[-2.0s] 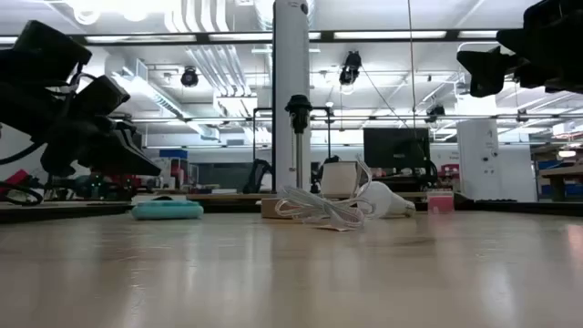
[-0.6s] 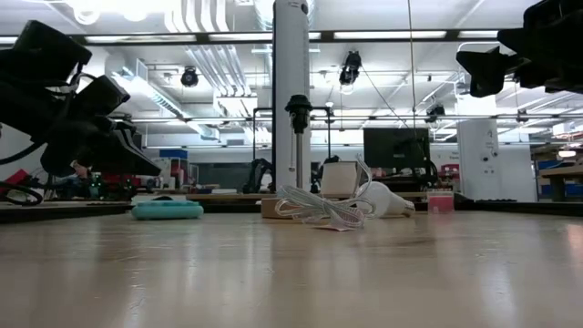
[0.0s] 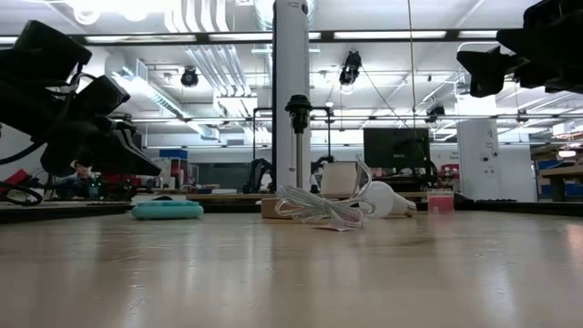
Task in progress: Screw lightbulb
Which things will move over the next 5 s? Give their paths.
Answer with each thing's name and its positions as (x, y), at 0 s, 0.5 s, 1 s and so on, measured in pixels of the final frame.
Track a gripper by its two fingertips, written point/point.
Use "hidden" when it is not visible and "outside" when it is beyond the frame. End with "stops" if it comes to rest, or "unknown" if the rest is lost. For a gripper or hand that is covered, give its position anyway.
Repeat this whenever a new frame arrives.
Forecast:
robot's left gripper: (158, 173)/(158, 173) (167, 153)/(167, 153) (181, 69)/(181, 69) (181, 64)/(181, 64) (184, 76)/(184, 76) (188, 93)/(188, 93) (191, 108)/(191, 108) (193, 110)/(193, 110) (194, 84)/(194, 84) stops
robot's right gripper: (501, 35)/(460, 54) (463, 45)/(443, 71) (428, 46)/(425, 62) (389, 58)/(388, 65) (368, 77)/(367, 84) (361, 127)/(360, 130) (381, 158)/(371, 154) (390, 164)/(380, 157) (399, 188)/(390, 182) (398, 217)/(388, 210) (395, 203)/(391, 200)

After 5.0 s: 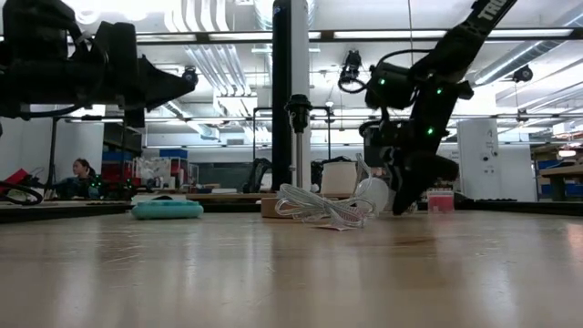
white light bulb: (383, 198) (351, 83) (335, 39) (309, 49) (305, 59) (304, 66) (302, 66) (297, 71) stops
robot's left gripper: (195, 86)/(195, 86) (208, 44)/(208, 44) (240, 34)/(240, 34) (248, 48)/(248, 48) (272, 32)/(272, 32) (286, 22)/(286, 22) (297, 23)/(297, 23) (300, 26)/(300, 26) (300, 44)/(300, 44) (299, 52)/(299, 52) (302, 50)/(302, 50)
robot's right gripper: (395, 207)/(391, 203) (347, 90)/(347, 93) (326, 47)/(328, 52) (300, 58)/(303, 63) (299, 68)/(301, 74) (298, 77)/(301, 82) (297, 77)/(300, 81) (291, 86)/(294, 90) (286, 88)/(289, 93) (285, 88)/(289, 94) (289, 85)/(294, 92)

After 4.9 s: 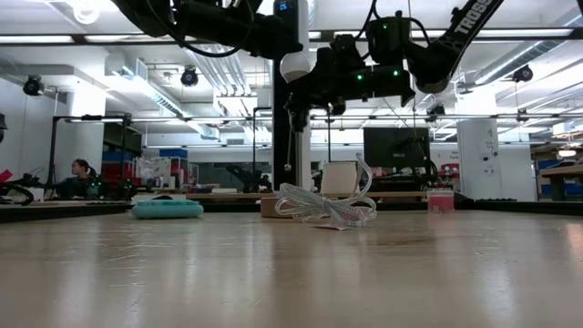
robot's right gripper: (288, 85)/(292, 92) (293, 77)/(298, 85) (293, 83)/(300, 89) (303, 79)/(310, 85) (326, 80)/(334, 82) (311, 83)/(315, 84) (309, 84)/(311, 85) (310, 85)/(311, 85) (309, 83)/(309, 83) (314, 75)/(315, 76) (312, 83)/(312, 83)

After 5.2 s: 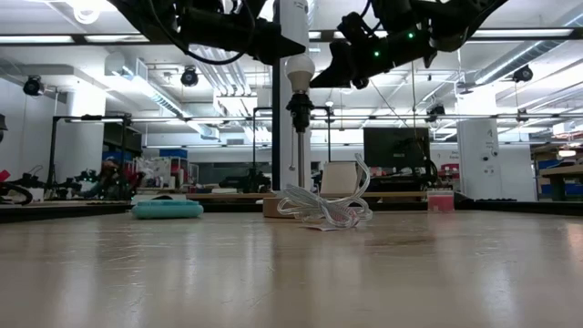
robot's right gripper: (310, 81)/(310, 81) (310, 78)/(310, 78) (314, 78)/(314, 78) (316, 77)/(316, 77) (326, 59)/(326, 59) (309, 50)/(309, 50) (309, 57)/(309, 57) (307, 58)/(307, 58) (308, 57)/(308, 57) (308, 52)/(308, 52) (318, 57)/(318, 57)

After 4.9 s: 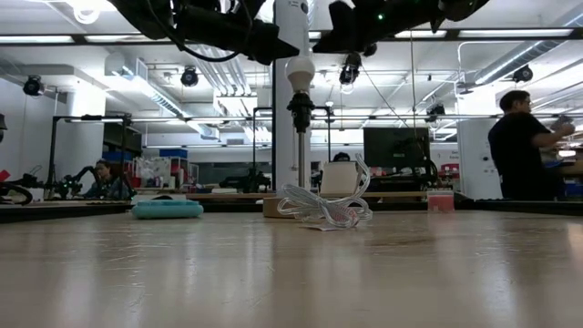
robot's left gripper: (299, 56)/(299, 56) (302, 54)/(302, 54) (301, 55)/(301, 55) (300, 55)/(300, 55) (299, 56)/(299, 56) (298, 57)/(298, 57) (298, 58)/(298, 58) (295, 65)/(295, 65) (294, 63)/(294, 63) (294, 65)/(294, 65) (292, 68)/(292, 68)
robot's right gripper: (316, 52)/(316, 52) (316, 60)/(316, 60) (317, 61)/(317, 61) (313, 74)/(313, 74) (313, 67)/(313, 67) (312, 64)/(312, 64) (310, 54)/(310, 54) (329, 72)/(329, 72) (317, 67)/(317, 67) stops

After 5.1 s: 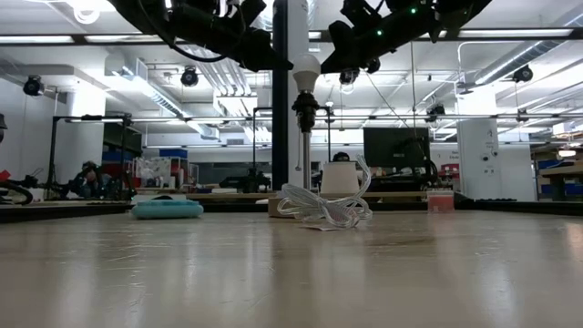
robot's right gripper: (316, 68)/(316, 68) (312, 64)/(312, 64) (313, 64)/(313, 64) (317, 63)/(317, 63) (319, 67)/(319, 67) (321, 63)/(321, 63) (324, 62)/(324, 62) (329, 59)/(329, 59) (329, 55)/(329, 55) (327, 55)/(327, 55) (319, 66)/(319, 66)

